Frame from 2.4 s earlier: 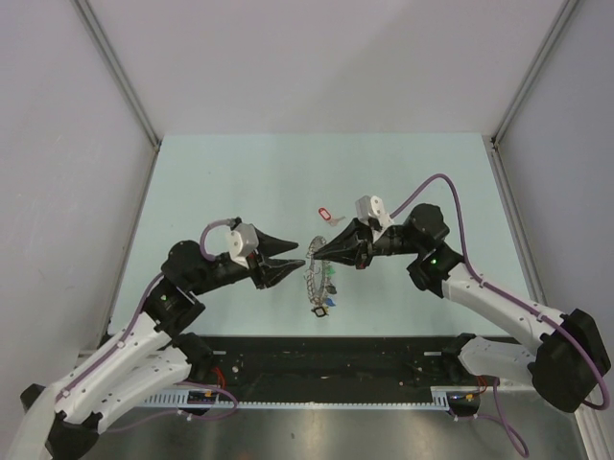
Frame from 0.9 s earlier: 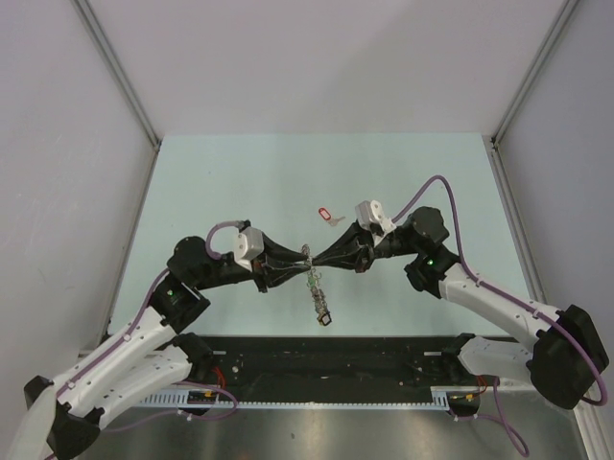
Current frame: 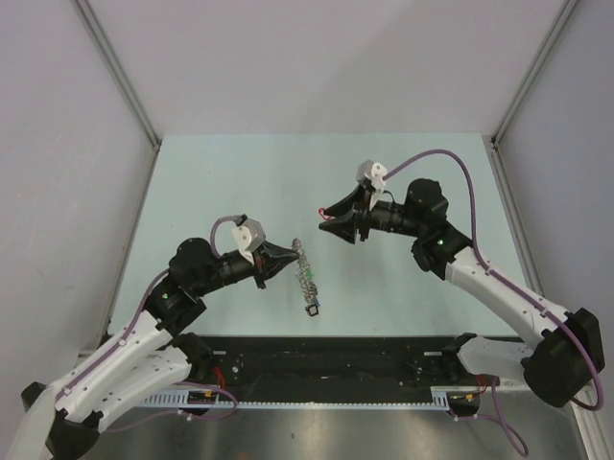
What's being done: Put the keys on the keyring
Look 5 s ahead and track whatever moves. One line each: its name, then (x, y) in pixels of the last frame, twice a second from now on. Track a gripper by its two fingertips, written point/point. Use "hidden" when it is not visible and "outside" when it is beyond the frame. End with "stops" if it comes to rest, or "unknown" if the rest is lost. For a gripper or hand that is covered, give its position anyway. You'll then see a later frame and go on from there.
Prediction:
large metal keyring with tagged keys: (305, 276) (278, 265) (267, 263) stops
key with red tag: (329, 217) (329, 217) (329, 217) hidden hidden (336, 252) (340, 263) (344, 274) stops
robot's left gripper: (298, 253)/(298, 253) (266, 241)/(266, 241) (259, 240)/(259, 240) stops
robot's right gripper: (320, 224)/(324, 212) (329, 220)/(336, 214) (323, 217)/(329, 212) (323, 221)/(328, 217) (328, 220)/(328, 220) (334, 226)/(334, 226) (342, 267)/(342, 267) (353, 276)/(359, 272) (358, 273)/(364, 272) (352, 278)/(357, 278) (352, 276)/(355, 277)

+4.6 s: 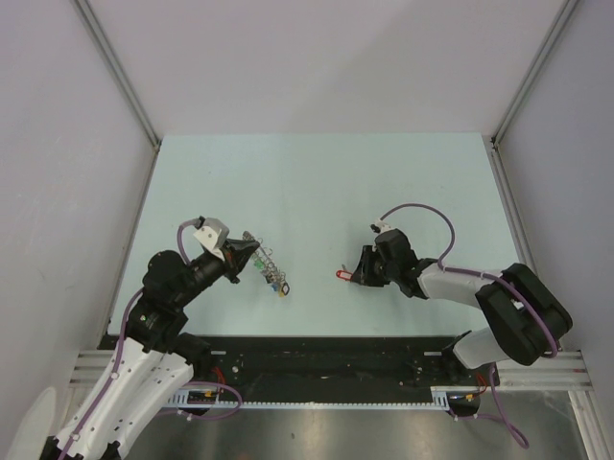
large metal keyring with tagged keys: (266, 263) (266, 263) (273, 266) (290, 263) (312, 251) (315, 264) stops
key with red tag: (344, 274) (344, 274) (349, 266) (356, 247) (346, 234) (335, 248) (328, 257) (326, 257) stops
robot's left gripper: (258, 242)/(258, 242) (258, 242)/(258, 242) (260, 244)/(260, 244) (285, 245)/(285, 245) (310, 229)/(310, 229) (312, 251)/(312, 251) (316, 251)/(316, 251) stops
robot's right gripper: (352, 278)/(356, 278) (352, 277)/(355, 277) (355, 271)/(355, 271) (363, 238)/(363, 238) (348, 227)/(348, 227) (331, 243)/(331, 243) (327, 252)/(327, 252) (325, 252)/(325, 252) (326, 247)/(326, 247) stops

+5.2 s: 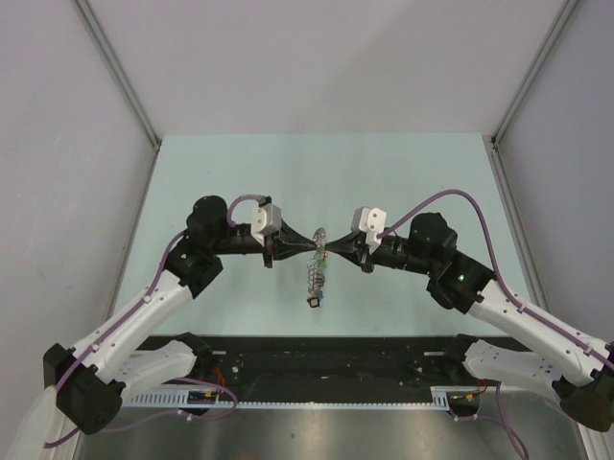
large metal keyring with tagged keys: (318, 266) (292, 259) (262, 258) (253, 259) stops
key with red tag: (325, 253) (354, 260) (369, 257) (359, 264) (354, 266) (349, 267) (347, 268) (347, 268) (347, 268) hidden hidden
robot's left gripper: (316, 247)/(316, 247) (290, 236)/(290, 236) (251, 238)/(251, 238) (243, 238)/(243, 238) stops
robot's right gripper: (326, 245)/(326, 245) (351, 250)/(351, 250) (375, 255)/(375, 255) (350, 267)/(350, 267) (338, 269)/(340, 263) (352, 267)/(356, 261) (344, 263)/(347, 258) (345, 268)/(348, 264) stops

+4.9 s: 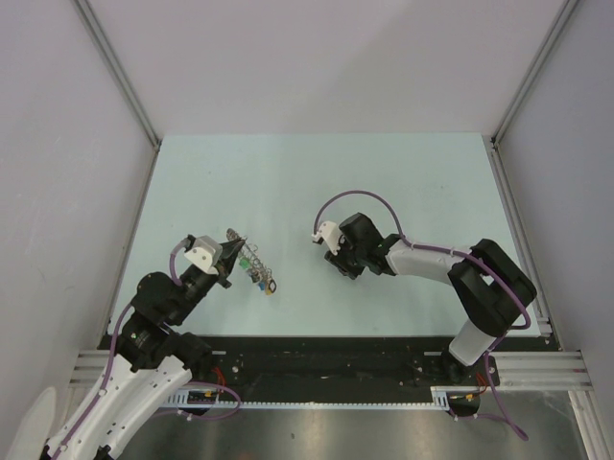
large metal keyring with tagged keys: (250, 261) (251, 261) (251, 261) (263, 266) (291, 275) (297, 282) stops
key with red tag: hidden (347, 268) (345, 270) (333, 256) (332, 249) (316, 262) (312, 267) (309, 267) stops
robot's left gripper: (244, 239)/(244, 239) (244, 239)/(244, 239) (245, 239)/(245, 239) (260, 246)/(260, 246) (287, 255)/(287, 255) (296, 263)/(296, 263) stops
robot's right gripper: (341, 270)/(345, 263) (344, 266)/(346, 263) (344, 265)/(344, 265) (340, 253)/(340, 253) (335, 244)/(335, 244) (320, 256)/(320, 256) (313, 263)/(313, 263) (310, 262)/(310, 262) stops

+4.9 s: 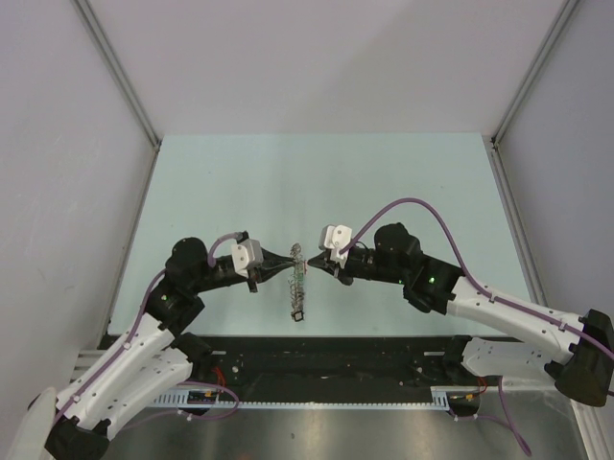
large metal keyring with tagged keys: (297, 281) (297, 278) (299, 282) (297, 278) (297, 280) (299, 282) (301, 284) (303, 295) (293, 282) (253, 264) (257, 265)
key with red tag: (306, 266) (305, 267) (305, 267) (305, 266) (305, 266) (305, 267) (307, 273) (310, 274) (324, 268) (355, 282) (351, 279)
robot's left gripper: (295, 262)/(295, 262) (295, 262)/(295, 262) (295, 262)/(295, 262) (295, 262)/(295, 262) (296, 263)/(296, 263) (296, 263)/(296, 263) (299, 269)/(299, 269) (302, 278)/(302, 278) (286, 260)/(286, 260) (250, 245)/(250, 245) (244, 244)/(244, 244)
robot's right gripper: (308, 262)/(308, 262) (308, 263)/(308, 263) (308, 262)/(308, 262) (308, 262)/(308, 262) (308, 263)/(308, 263) (307, 264)/(307, 264) (308, 271)/(308, 271) (311, 270)/(311, 270) (331, 263)/(331, 263) (358, 276)/(358, 276) (345, 276)/(345, 276)

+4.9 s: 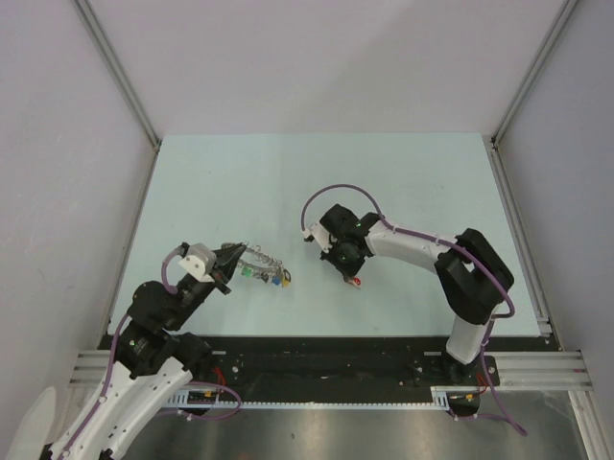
large metal keyring with tagged keys: (257, 264) (252, 267) (249, 266) (256, 265) (252, 267) (251, 267) (251, 267) (251, 266) (251, 268) (263, 270) (285, 268)
key with red tag: (352, 280) (344, 276) (343, 276) (343, 276) (343, 276) (343, 276) (343, 276) (343, 276) (343, 275) (329, 259) (326, 248)
robot's left gripper: (244, 244)/(244, 244) (245, 244)/(245, 244) (245, 244)/(245, 244) (244, 245)/(244, 245) (244, 245)/(244, 245) (245, 245)/(245, 245) (245, 245)/(245, 245) (245, 245)/(245, 245) (246, 245)/(246, 245) (254, 249)/(254, 249) (278, 251)/(278, 251)
robot's right gripper: (346, 276)/(346, 276) (337, 270)/(337, 270) (330, 267)/(334, 262) (330, 266)/(332, 262) (331, 268)/(333, 265) (332, 268)/(334, 266) (334, 270)/(335, 269) (335, 270)/(336, 269) (335, 268)/(335, 268) (333, 260)/(333, 260) (329, 239)/(329, 239)

